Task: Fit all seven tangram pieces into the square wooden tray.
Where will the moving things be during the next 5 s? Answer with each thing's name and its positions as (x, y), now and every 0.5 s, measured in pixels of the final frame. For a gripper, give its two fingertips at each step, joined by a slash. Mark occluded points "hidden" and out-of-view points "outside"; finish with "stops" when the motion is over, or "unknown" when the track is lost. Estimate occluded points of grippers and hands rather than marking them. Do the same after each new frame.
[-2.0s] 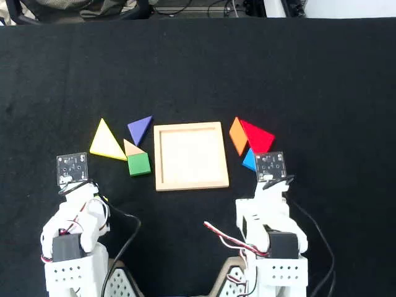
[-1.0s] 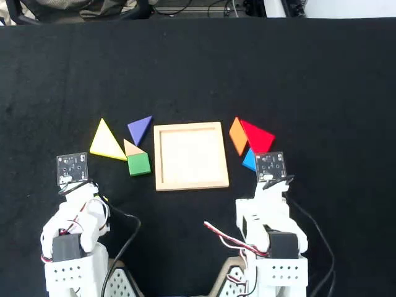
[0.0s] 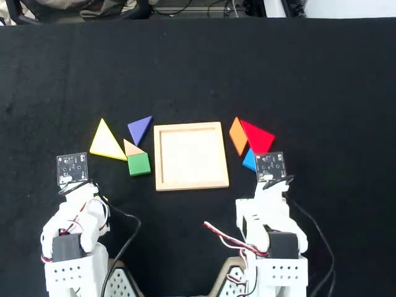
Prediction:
left gripper: (80, 194)/(87, 193) (83, 194)/(89, 193) (83, 194)/(89, 192) (83, 194)/(89, 192) (78, 176)/(88, 174) (73, 154)/(86, 151) (76, 144)/(110, 128) (77, 153)/(111, 130) (81, 157)/(112, 134) (84, 157)/(115, 137) (86, 157)/(115, 137)
right gripper: (260, 186)/(266, 185) (260, 186)/(266, 185) (260, 186)/(266, 185) (260, 186)/(266, 185) (256, 170)/(263, 169) (252, 150)/(258, 149) (250, 144)/(256, 143) stops

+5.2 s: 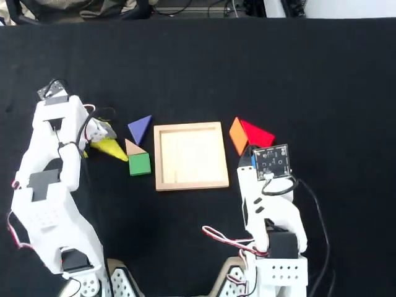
large yellow triangle: (108, 143) (107, 145) (105, 146) (105, 147) (105, 147) (105, 147) (104, 146) (105, 147) (122, 144) (155, 148) (165, 153)
left gripper: (87, 156)/(116, 137) (85, 162)/(113, 142) (83, 168)/(110, 146) (85, 167)/(112, 145) (88, 164)/(116, 142) (88, 162)/(116, 140) (91, 158)/(112, 141) (98, 149)/(108, 143) (117, 139)/(129, 137) (150, 143)/(162, 141) (159, 151)/(171, 149)
right gripper: (249, 147)/(256, 145) (249, 147)/(256, 145) (249, 147)/(256, 145) (249, 147)/(256, 145) (249, 147)/(256, 145) (249, 147)/(256, 145) (249, 147)/(256, 145) (249, 147)/(256, 145) (252, 147)/(259, 145) (268, 146)/(274, 145) (271, 146)/(277, 145)

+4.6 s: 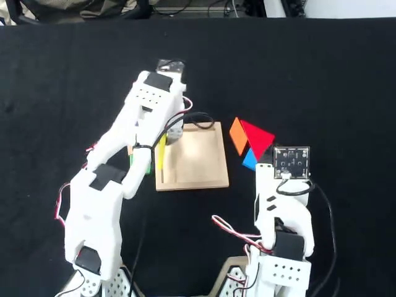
large yellow triangle: (162, 148) (166, 155) (167, 156) (172, 155) (177, 155) (177, 155) (177, 155) (171, 157) stops
left gripper: (157, 144)/(169, 142) (160, 153)/(172, 151) (160, 154)/(183, 155) (171, 152)/(193, 154) (181, 149)/(204, 153) (183, 135)/(212, 138) (189, 140)/(216, 143) (184, 149)/(204, 153) (175, 128)/(201, 130) (133, 127)/(168, 126) (97, 153)/(132, 143)
right gripper: (271, 146)/(277, 145) (271, 146)/(277, 145) (271, 146)/(277, 145) (271, 146)/(277, 145) (271, 146)/(277, 145) (270, 146)/(276, 145) (270, 146)/(276, 145) (270, 146)/(276, 145) (270, 146)/(276, 145) (270, 146)/(276, 145) (263, 151)/(270, 150)

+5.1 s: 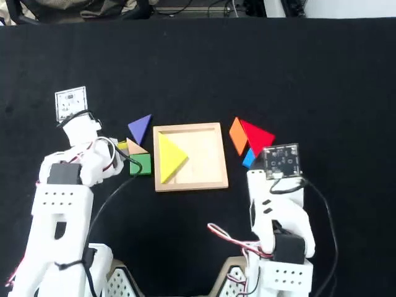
left gripper: (90, 160)/(126, 147) (94, 164)/(126, 147) (90, 167)/(120, 146) (86, 167)/(116, 144) stops
right gripper: (262, 152)/(268, 151) (260, 139)/(270, 137) (255, 133)/(275, 125) (256, 144)/(281, 132) (253, 144)/(278, 132) (250, 144)/(274, 132) (251, 144)/(274, 132) (253, 146)/(273, 132) (254, 147)/(271, 132) (255, 146)/(269, 131) (254, 145)/(267, 131)

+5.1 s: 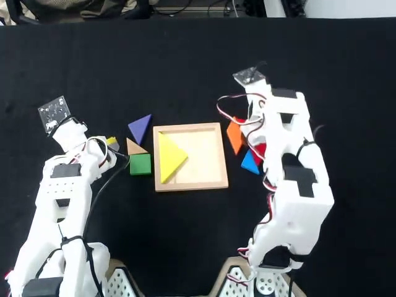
large red triangle: (257, 139) (232, 143) (204, 158) (191, 171) stops
left gripper: (85, 165)/(116, 142) (84, 166)/(114, 142) (78, 167)/(106, 141) (76, 168)/(102, 141) stops
right gripper: (254, 145)/(267, 131) (229, 151)/(239, 134) (206, 168)/(209, 150) (197, 180)/(197, 163) (197, 182)/(197, 163) (197, 181)/(197, 162) (203, 175)/(207, 156) (214, 164)/(223, 147) (224, 154)/(239, 138) (230, 141)/(251, 127) (229, 141)/(249, 127)

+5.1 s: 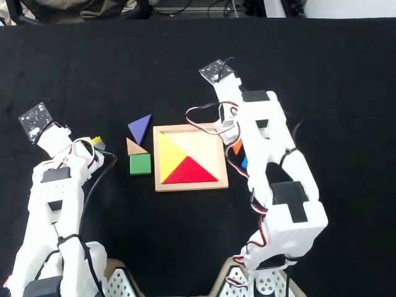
right gripper: (228, 142)/(248, 128) (230, 144)/(247, 131) (231, 144)/(246, 132) (230, 143)/(244, 131) (230, 142)/(243, 131) (232, 140)/(244, 130) (234, 138)/(245, 128) (236, 137)/(246, 127) (237, 137)/(249, 126) (236, 137)/(251, 125) (226, 137)/(243, 126)

